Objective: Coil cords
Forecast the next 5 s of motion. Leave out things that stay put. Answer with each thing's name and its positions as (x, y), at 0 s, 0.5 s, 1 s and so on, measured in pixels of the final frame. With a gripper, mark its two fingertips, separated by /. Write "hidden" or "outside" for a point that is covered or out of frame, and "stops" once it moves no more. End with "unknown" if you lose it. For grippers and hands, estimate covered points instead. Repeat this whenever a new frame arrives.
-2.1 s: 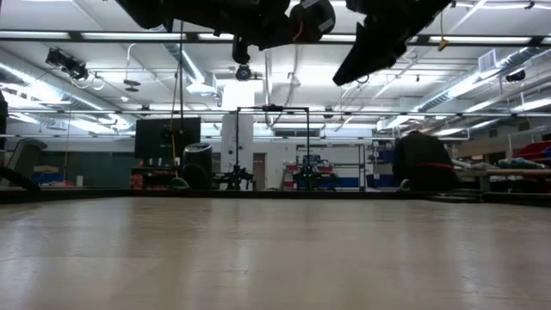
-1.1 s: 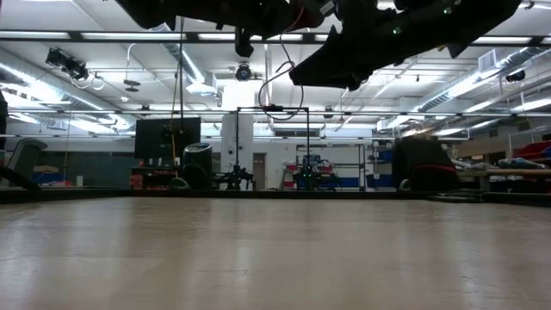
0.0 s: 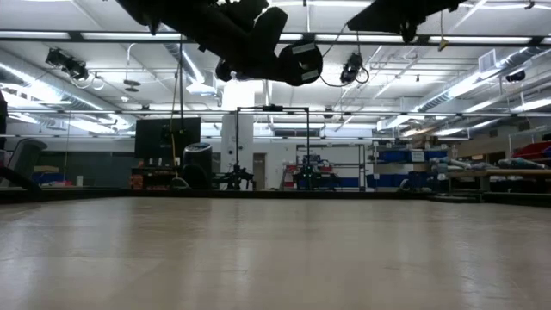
black spool with white labels: (300, 63) (301, 70) (316, 68) (319, 67) (320, 69) (320, 69) (320, 67) (335, 94) (337, 82) (339, 80) (340, 77)
thin red cord: (332, 59) (319, 65) (318, 66) (324, 78) (327, 78) (325, 77) (321, 77) (339, 84) (367, 96) (401, 133) (423, 155)
robot's left gripper: (291, 79)/(291, 79) (291, 86)/(291, 86) (312, 79)/(312, 79) (309, 84)/(309, 84) (311, 85)/(311, 85) (310, 87)/(310, 87) (312, 83)/(312, 83) (323, 119)/(323, 119) (328, 101)/(328, 101) stops
robot's right gripper: (349, 25)/(349, 25) (306, 33)/(306, 33) (305, 40)/(305, 40) (310, 51)/(310, 51) (312, 44)/(313, 48) (314, 44)/(314, 48) (306, 46)/(307, 49) (312, 47)/(313, 50) (341, 51)/(341, 51) (393, 91)/(394, 93) (409, 127)/(412, 127)

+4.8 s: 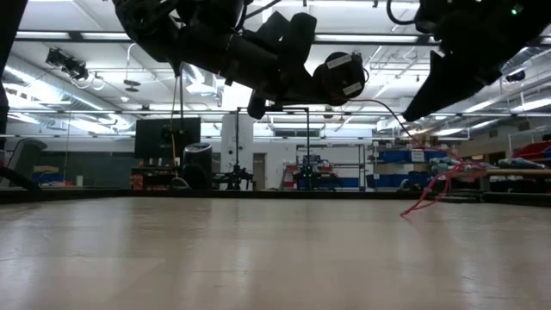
black spool with white labels: (339, 78) (340, 75) (346, 72) (349, 74) (353, 76) (358, 68) (366, 46) (371, 30) (373, 16) (372, 9) (370, 22)
thin red cord: (422, 155) (424, 154) (425, 160) (400, 154) (375, 147) (360, 137) (360, 123) (362, 115) (359, 107) (351, 97) (367, 82)
robot's left gripper: (330, 98)/(330, 98) (331, 95)/(331, 95) (336, 93)/(336, 93) (328, 115)/(328, 115) (332, 110)/(332, 110) (345, 90)/(345, 89) (353, 71)/(353, 71) (362, 50)/(362, 50) (366, 35)/(366, 34) (368, 26)/(368, 26) (367, 33)/(367, 33)
robot's right gripper: (406, 117)/(408, 118) (404, 140)/(407, 139) (413, 152)/(413, 152) (388, 83)/(388, 83) (324, 56)/(324, 56) (351, 103)/(351, 103) (393, 127)/(395, 129) (378, 119)/(379, 121) (354, 116)/(356, 119) (349, 117)/(349, 117) (408, 118)/(408, 118)

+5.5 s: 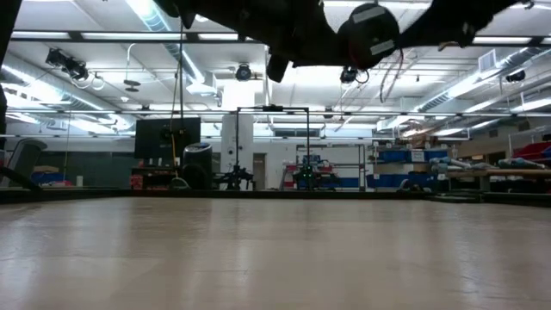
black spool with white labels: (368, 36) (343, 62) (343, 58) (348, 61) (353, 64) (339, 82) (331, 87) (326, 92) (322, 98) (362, 41) (366, 34)
thin red cord: (382, 66) (356, 85) (350, 81) (362, 83) (374, 86) (361, 74) (364, 80) (349, 79) (328, 75) (361, 37) (356, 36)
robot's left gripper: (356, 58)/(356, 58) (329, 79)/(329, 79) (329, 77)/(329, 77) (354, 38)/(354, 38) (346, 65)/(346, 65) (317, 102)/(317, 102) (316, 98)/(316, 98) (304, 106)/(304, 106) (305, 110)/(305, 110) (351, 65)/(351, 65) (356, 55)/(356, 54)
robot's right gripper: (396, 47)/(396, 47) (376, 15)/(376, 15) (357, 10)/(357, 10) (380, 38)/(380, 38) (414, 35)/(414, 35) outside (409, 8)/(409, 8) outside outside outside outside

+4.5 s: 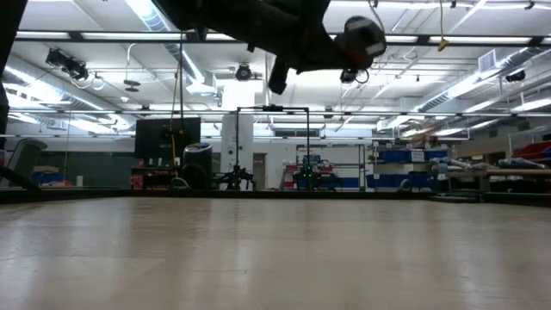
black spool with white labels: (362, 41) (366, 34) (369, 18) (371, 5) hidden hidden hidden hidden (368, 1) stops
thin red cord: (361, 37) (356, 36) (360, 24) (362, 15) hidden hidden hidden hidden (360, 18) (368, 21) (367, 24)
robot's left gripper: (351, 65)/(351, 65) (356, 55)/(356, 54) (357, 41)/(357, 41) (367, 14)/(367, 14) outside outside (370, 9)/(370, 9) stops

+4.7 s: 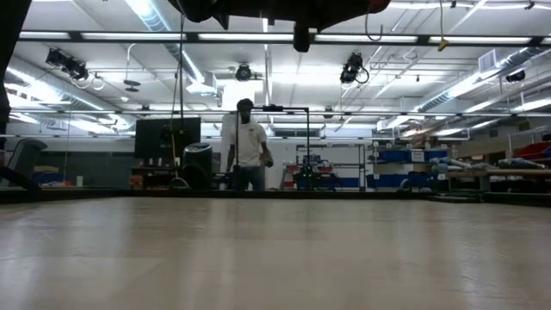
black spool with white labels: (367, 1) (365, 1) (364, 0) (362, 0) hidden hidden hidden hidden hidden hidden (363, 22)
thin red cord: (371, 22) (364, 25) (356, 28) (362, 28) (347, 30) (345, 27) (349, 23) (350, 26) (368, 33) (404, 34) (408, 36)
robot's left gripper: (370, 6)/(370, 6) (368, 9)/(368, 9) (368, 4)/(368, 4) outside outside outside outside outside outside outside (360, 21)/(360, 21)
robot's right gripper: outside outside outside outside (368, 6)/(371, 4) outside outside (356, 1)/(356, 1) (362, 17)/(363, 17) (410, 39)/(410, 39) (433, 37)/(433, 37)

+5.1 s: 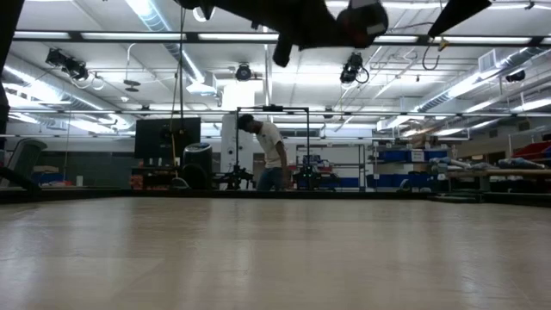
black spool with white labels: (363, 22) (362, 51) (360, 79) (358, 80) (361, 73) (364, 67) (366, 63) (369, 58) (373, 51) stops
thin red cord: (407, 36) (381, 54) (356, 71) (348, 75) (350, 72) (361, 89) (370, 103) (371, 100) (368, 89) (374, 89) (374, 88)
robot's left gripper: (353, 39)/(354, 39) (337, 91)/(337, 91) (347, 105)/(347, 105) (343, 107)/(343, 107) (352, 95)/(352, 95) (355, 91)/(355, 91) (357, 88)/(357, 88) (362, 80)/(362, 80) (365, 76)/(365, 76) stops
robot's right gripper: (432, 35)/(432, 35) (410, 36)/(410, 36) (386, 45)/(386, 45) (349, 49)/(349, 49) (345, 51)/(345, 49) outside/(374, 1) (419, 38)/(420, 42) (415, 125)/(416, 127) (381, 119)/(382, 123) (384, 120)/(383, 125) (378, 112)/(377, 117)

